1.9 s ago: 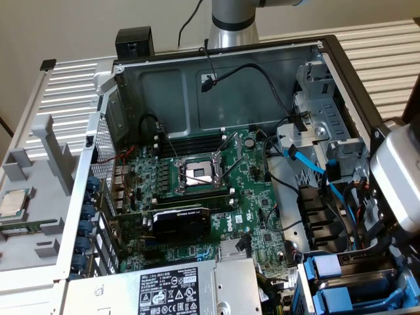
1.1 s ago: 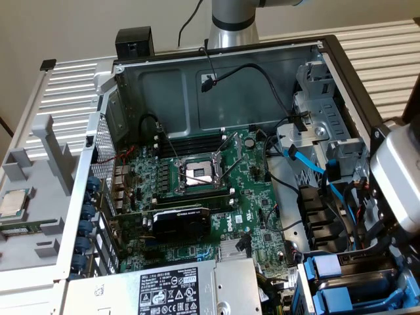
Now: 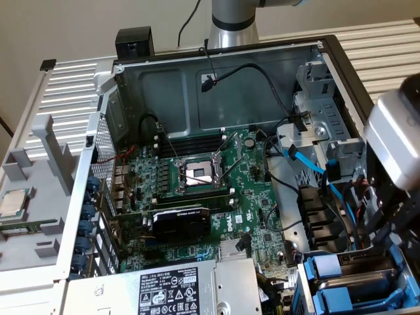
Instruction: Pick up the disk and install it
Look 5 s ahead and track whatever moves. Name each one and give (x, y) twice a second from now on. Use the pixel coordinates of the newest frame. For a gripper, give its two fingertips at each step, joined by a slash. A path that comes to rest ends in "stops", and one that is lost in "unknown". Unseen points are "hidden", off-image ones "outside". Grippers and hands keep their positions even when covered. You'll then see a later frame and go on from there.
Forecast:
black two-finger gripper: (367, 230)/(398, 251) (367, 231)/(396, 252) (366, 233)/(395, 253) (364, 236)/(393, 255) (363, 238)/(391, 257) (362, 240)/(390, 257) (361, 241)/(389, 257) (361, 242)/(388, 257) (361, 243)/(387, 257) (363, 245)/(390, 253) (365, 247)/(393, 249)

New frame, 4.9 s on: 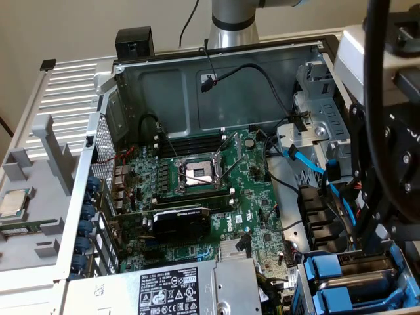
black two-finger gripper: (365, 247)/(392, 249) (367, 247)/(394, 246) (369, 247)/(396, 243) (372, 247)/(398, 240) (374, 247)/(400, 236) (373, 246)/(399, 236) (373, 245)/(398, 235) (372, 245)/(397, 234) (372, 244)/(397, 234) (371, 245)/(395, 235) (371, 247)/(393, 237)

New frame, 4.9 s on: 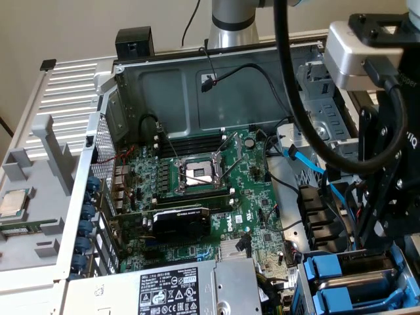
black two-finger gripper: (371, 247)/(394, 236) (371, 248)/(392, 238) (370, 250)/(391, 239) (370, 250)/(390, 240) (369, 251)/(390, 241) (369, 252)/(389, 242) (369, 253)/(388, 243) (368, 253)/(388, 244) stops

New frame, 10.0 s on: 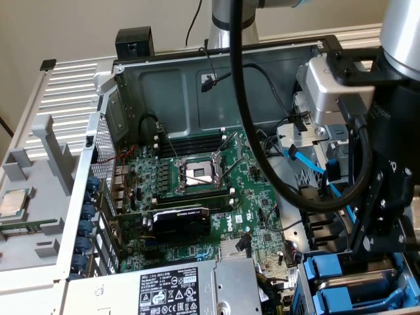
black two-finger gripper: (364, 259)/(382, 251) (364, 259)/(382, 251) (364, 259)/(382, 251) (364, 259)/(382, 251) (364, 259)/(382, 251) (364, 260)/(382, 253) (364, 261)/(381, 254) (364, 261)/(381, 254) (364, 261)/(382, 254) (367, 261)/(385, 254) (371, 252)/(390, 243)

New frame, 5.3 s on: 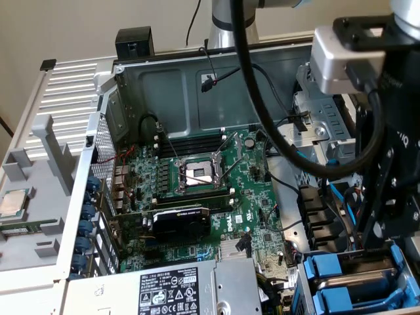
black two-finger gripper: (373, 245)/(394, 236) (378, 234)/(400, 221) (382, 224)/(405, 209) (383, 223)/(406, 206) (383, 218)/(406, 200) (381, 208)/(404, 189) (379, 198)/(403, 178) (377, 188)/(401, 167) (371, 179)/(394, 157) (360, 172)/(382, 148) (347, 167)/(366, 141)

